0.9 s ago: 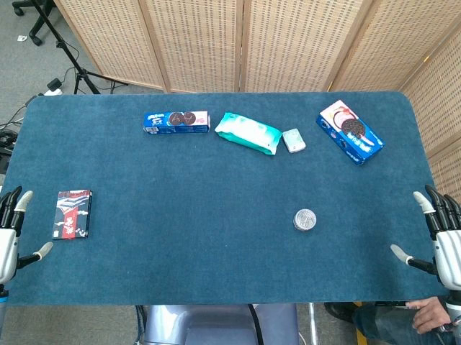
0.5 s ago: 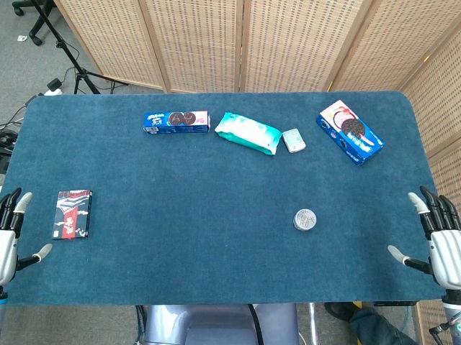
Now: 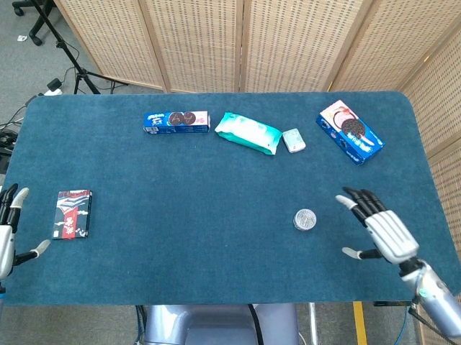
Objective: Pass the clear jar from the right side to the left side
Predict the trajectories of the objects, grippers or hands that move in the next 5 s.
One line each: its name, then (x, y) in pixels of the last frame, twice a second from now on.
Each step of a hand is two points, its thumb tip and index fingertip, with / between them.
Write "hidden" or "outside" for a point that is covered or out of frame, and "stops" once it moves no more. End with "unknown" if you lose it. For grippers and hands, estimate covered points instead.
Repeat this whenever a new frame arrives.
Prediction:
small round clear jar: (305, 220) (305, 220) (305, 225) (287, 229) (225, 251) (190, 252) (190, 251) (190, 251) (190, 251) (190, 251) (186, 248)
left robot hand: (49, 241)/(27, 189) (48, 238)/(26, 186) (48, 239)/(26, 186) (47, 239)/(24, 186) (46, 238)/(23, 185) (44, 237)/(20, 184) (53, 239)/(38, 186) (100, 246)/(111, 198) (158, 265)/(189, 227) (184, 267)/(213, 239) (185, 260)/(205, 239)
right robot hand: (344, 249)/(337, 197) (321, 237)/(306, 196) (314, 235)/(305, 210) (293, 240)/(287, 215) (233, 261)/(223, 236) (199, 262)/(189, 239) (217, 248)/(199, 206) (318, 224)/(322, 174) (382, 229)/(407, 178) (395, 233)/(425, 181) (395, 233)/(425, 181)

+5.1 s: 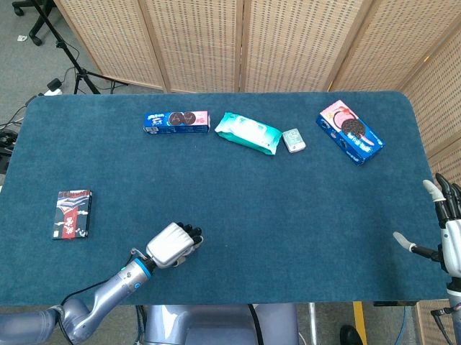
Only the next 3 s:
small round clear jar: (185, 247) (125, 247) (73, 264) (55, 259) (56, 254) stops
left robot hand: (184, 259)/(202, 239) (130, 255)/(145, 233) (79, 276)/(87, 251) (62, 270)/(67, 246) (62, 270)/(72, 231) (57, 266)/(61, 220) (40, 248)/(21, 199)
right robot hand: (394, 234)/(424, 181) (390, 235)/(417, 183) (387, 237)/(413, 185) stops

